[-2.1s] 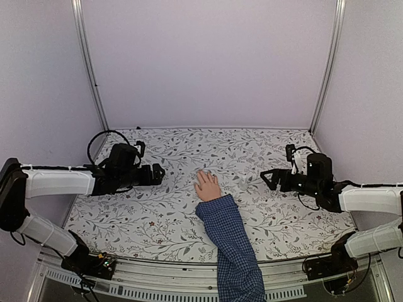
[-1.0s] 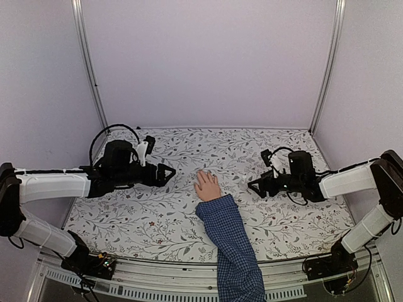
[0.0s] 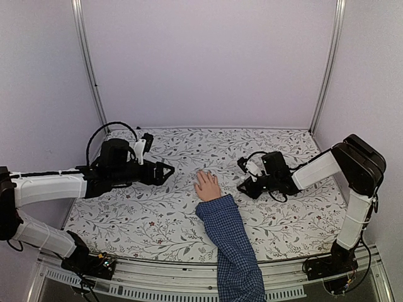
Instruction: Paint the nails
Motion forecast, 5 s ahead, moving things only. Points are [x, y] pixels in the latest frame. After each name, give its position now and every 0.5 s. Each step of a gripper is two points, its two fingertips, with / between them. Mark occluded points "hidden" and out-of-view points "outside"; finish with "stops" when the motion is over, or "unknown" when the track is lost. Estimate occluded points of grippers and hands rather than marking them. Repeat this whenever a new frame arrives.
clear nail polish bottle with white cap: [243, 184] [239, 181] [189, 185] [174, 209] [172, 213] [172, 213] [171, 213] [171, 213] [171, 213] [173, 212] [180, 200]
robot's left gripper: [156, 166]/[174, 170] [152, 165]/[171, 167] [140, 166]/[159, 166] [134, 179]/[153, 176] [135, 185]/[153, 183] [141, 192]/[156, 193] [159, 203]/[171, 208] [167, 206]/[176, 211] [169, 211]/[175, 214] [172, 211]/[175, 213] [182, 183]/[184, 185]
robot's right gripper: [238, 188]/[242, 185] [234, 185]/[237, 182] [180, 191]/[182, 187] [173, 218]/[174, 213] [170, 222]/[173, 212] [175, 225]/[180, 210] [184, 216]/[190, 199] [193, 216]/[199, 200] [194, 215]/[201, 199] [195, 215]/[202, 199] [198, 213]/[205, 196]

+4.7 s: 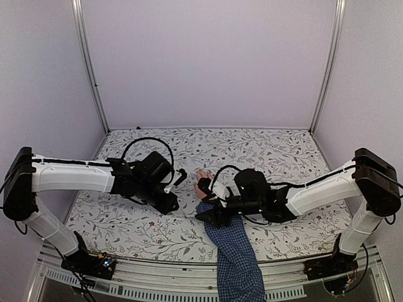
clear nail polish bottle with white cap: [174, 211] [184, 193] [195, 178] [205, 176] [205, 176] [206, 176] [207, 177] [206, 180] [205, 186] [203, 194] [204, 193]
robot's left gripper: [175, 206]/[177, 208] [181, 176]/[184, 178] [187, 171]/[189, 173] [199, 170]/[202, 172] [199, 170]/[202, 172] [199, 171]/[202, 173] [201, 173]/[203, 175] [193, 173]/[203, 183] [182, 163]/[181, 186] [195, 176]/[192, 196] [204, 188]/[201, 200]
robot's right gripper: [196, 216]/[203, 201] [199, 208]/[206, 189] [203, 192]/[213, 162] [199, 193]/[207, 167] [201, 186]/[206, 173] [202, 185]/[206, 174] [203, 183]/[206, 176] [202, 187]/[205, 181] [207, 198]/[206, 191] [205, 208]/[201, 201] [204, 212]/[200, 206]

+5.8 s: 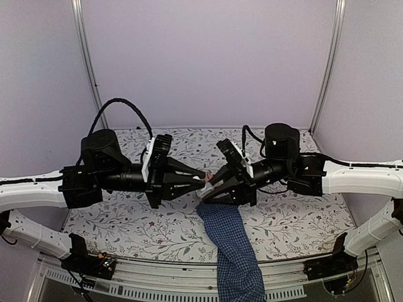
clear nail polish bottle with white cap: [204, 190] [202, 171] [202, 156] [202, 149] [199, 150] [197, 157] [197, 167] [196, 169] [195, 156] [200, 144] [203, 140]
robot's left gripper: [205, 177]/[205, 183] [203, 159]/[205, 163] [201, 141]/[205, 144] [200, 135]/[203, 137] [186, 127]/[196, 135] [181, 142]/[180, 164] [197, 155]/[195, 172] [197, 158]/[196, 164] [195, 144]/[196, 148] [200, 132]/[203, 134] [191, 128]/[200, 133]
robot's right gripper: [203, 199]/[200, 193] [199, 181]/[199, 175] [198, 162]/[201, 157] [198, 156]/[201, 151] [197, 156]/[200, 151] [194, 170]/[194, 164] [196, 180]/[194, 174] [194, 180]/[192, 174] [193, 163]/[194, 158] [199, 151]/[202, 146] [201, 148]/[204, 144]

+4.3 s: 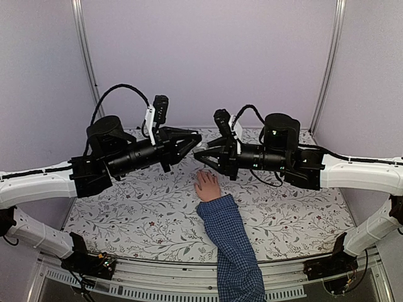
clear nail polish bottle with white cap: [199, 145] [202, 142] [202, 142] [198, 156] [195, 174] [196, 168] [196, 160] [200, 148] [201, 142] stops
robot's left gripper: [198, 135]/[200, 137] [199, 131]/[203, 133] [166, 111]/[174, 122] [181, 139]/[179, 161] [195, 165]/[190, 182] [197, 169]/[195, 176] [195, 154]/[196, 159] [200, 136]/[202, 139] [199, 132]/[202, 134] [198, 133]/[201, 135] [180, 126]/[190, 134]
robot's right gripper: [196, 154]/[199, 149] [200, 150]/[203, 146] [201, 149]/[205, 145] [196, 173]/[195, 166] [196, 188]/[193, 181] [195, 188]/[192, 182] [193, 172]/[193, 166] [197, 154]/[199, 148] [198, 149]/[201, 144] stops

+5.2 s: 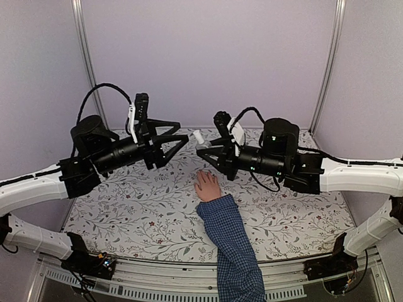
clear nail polish bottle with white cap: [201, 142] [196, 166] [195, 175] [194, 181] [194, 167] [198, 150] [201, 146] [202, 147] [203, 148] [201, 147] [200, 146]
robot's left gripper: [179, 125]/[187, 138] [182, 144]/[178, 168] [199, 169]/[193, 188] [198, 174]/[196, 180] [199, 155]/[199, 161] [201, 137]/[203, 140] [200, 134]/[203, 136] [199, 138]/[203, 138] [199, 139]/[203, 139] [192, 136]/[200, 137] [181, 131]/[196, 135]
robot's right gripper: [199, 151]/[202, 146] [195, 178]/[194, 171] [193, 192]/[190, 186] [194, 195]/[190, 189] [192, 177]/[191, 171] [194, 158]/[195, 152] [195, 153]/[199, 148] stops

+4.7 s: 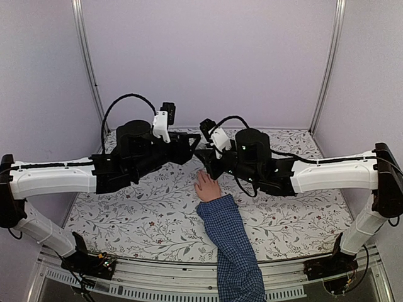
clear nail polish bottle with white cap: [200, 146] [200, 146] [195, 163] [193, 175] [193, 179] [193, 166] [193, 146] [192, 139] [190, 143] [189, 149] [190, 158]
robot's left gripper: [186, 135]/[199, 136] [179, 124]/[193, 132] [183, 143]/[182, 167] [191, 163]/[186, 182] [194, 174]/[192, 180] [194, 155]/[194, 160] [193, 135]/[196, 138] [191, 129]/[194, 130] [182, 126]/[193, 129] [179, 127]/[184, 143] [188, 150]/[186, 161]
robot's right gripper: [196, 151]/[200, 147] [196, 156]/[200, 151] [193, 180]/[192, 174] [192, 191]/[189, 185] [192, 194]/[189, 189] [190, 175]/[188, 169] [189, 153]/[191, 148] [188, 145]/[192, 141] [187, 144]/[191, 140] [185, 163]/[186, 158] [187, 178]/[185, 171]

